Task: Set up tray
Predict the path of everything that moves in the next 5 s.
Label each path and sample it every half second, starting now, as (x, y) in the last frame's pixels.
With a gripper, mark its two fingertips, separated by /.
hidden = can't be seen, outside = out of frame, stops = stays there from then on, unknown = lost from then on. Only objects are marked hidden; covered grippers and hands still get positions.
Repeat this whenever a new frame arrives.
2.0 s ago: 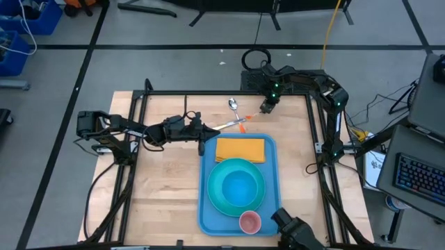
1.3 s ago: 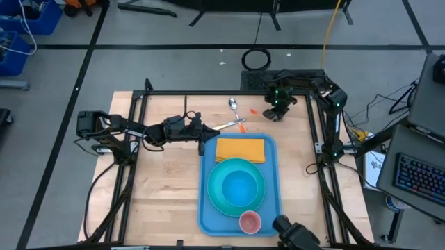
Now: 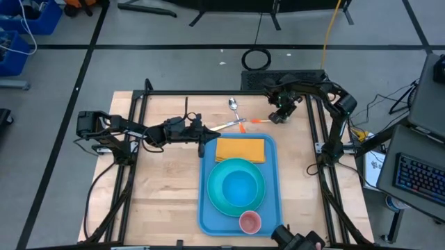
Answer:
orange-handled fork: (271, 121) (270, 121) (270, 121) (270, 121) (270, 121) (270, 119) (265, 118) (254, 120) (250, 125) (247, 133) (243, 139)
robot's right gripper: (287, 119)/(290, 117) (277, 119)/(279, 113) (276, 123)/(277, 117) (273, 123)/(274, 117) (273, 122)/(273, 122) (273, 121)/(273, 121) (270, 119)/(270, 119) (256, 121)/(256, 121) (253, 126)/(253, 126) (249, 134)/(249, 134) (246, 140)/(246, 140)

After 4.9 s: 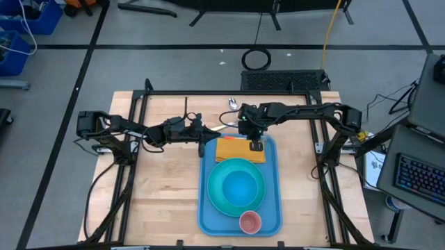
robot's right gripper: (247, 139)/(247, 139) (245, 141)/(245, 141) (244, 141)/(244, 141) (244, 144)/(244, 144) (244, 144)/(244, 144) (244, 143)/(244, 143) (243, 143)/(243, 142) (242, 146)/(242, 142) (247, 146)/(247, 141) (259, 169)/(260, 165) (257, 201)/(258, 196)

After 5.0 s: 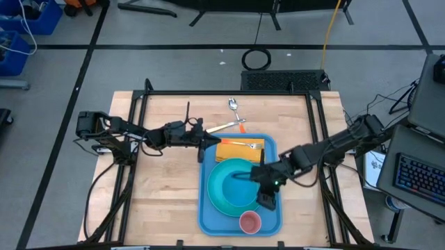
pink cup: (250, 222) (250, 222) (250, 222) (250, 222) (250, 223) (255, 223) (265, 222) (273, 220) stops
robot's left gripper: (222, 140)/(222, 142) (222, 148)/(222, 150) (222, 152)/(222, 154) stops
robot's right gripper: (257, 201)/(258, 196) (257, 215)/(259, 210) (258, 217)/(260, 211) (255, 218)/(256, 214) (257, 215)/(257, 215) (261, 215)/(261, 215) (270, 212)/(270, 212) (282, 212)/(282, 212) (280, 214)/(280, 213) stops

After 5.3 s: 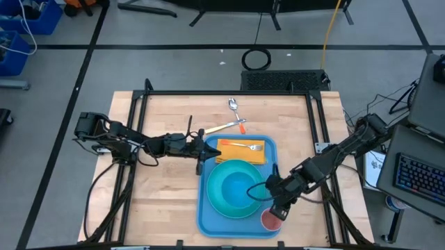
robot's left gripper: (222, 153)/(222, 154) (222, 153)/(222, 154) (222, 153)/(222, 154) (222, 145)/(222, 147) (210, 125)/(211, 126) (206, 118)/(208, 123) (206, 124)/(208, 131) (204, 125)/(206, 132) (209, 127)/(211, 134) (211, 128)/(212, 135) (212, 128)/(212, 130)
robot's right gripper: (277, 210)/(279, 207) (262, 174)/(262, 171) (256, 137)/(257, 135) (258, 115)/(258, 113) (259, 102)/(260, 99) (259, 103)/(260, 101) (266, 101)/(267, 99) stops

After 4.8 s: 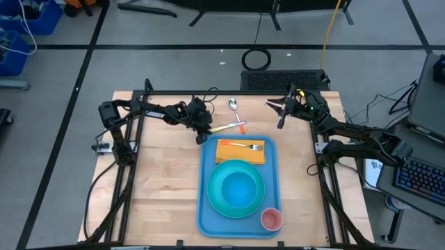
cream-handled knife: (227, 127) (229, 128) (228, 127) (228, 128) (229, 128) (229, 128) (229, 127) (229, 126) (232, 128) (235, 137) (236, 149)
robot's left gripper: (211, 129)/(212, 133) (213, 128)/(213, 128) (212, 125)/(213, 128) (210, 127)/(210, 133) (211, 129)/(211, 135) (212, 127)/(212, 132) (212, 128)/(212, 131) (213, 127)/(213, 130) (214, 125)/(214, 128) (217, 136)/(217, 139) (217, 147)/(216, 150)

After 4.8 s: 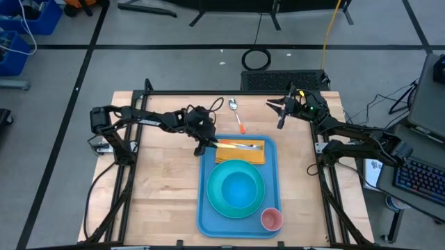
cream-handled knife: (236, 147) (236, 153) (238, 156) (239, 155) (240, 156) (240, 158) (240, 159) stops
robot's left gripper: (218, 144)/(217, 147) (216, 150)/(216, 153) (218, 155)/(217, 158) (219, 153)/(218, 156) (220, 155)/(219, 157) (220, 156)/(220, 159) (221, 155)/(220, 159) (221, 157)/(221, 157) (222, 151)/(222, 152) (218, 153)/(218, 157) (219, 153)/(218, 161)

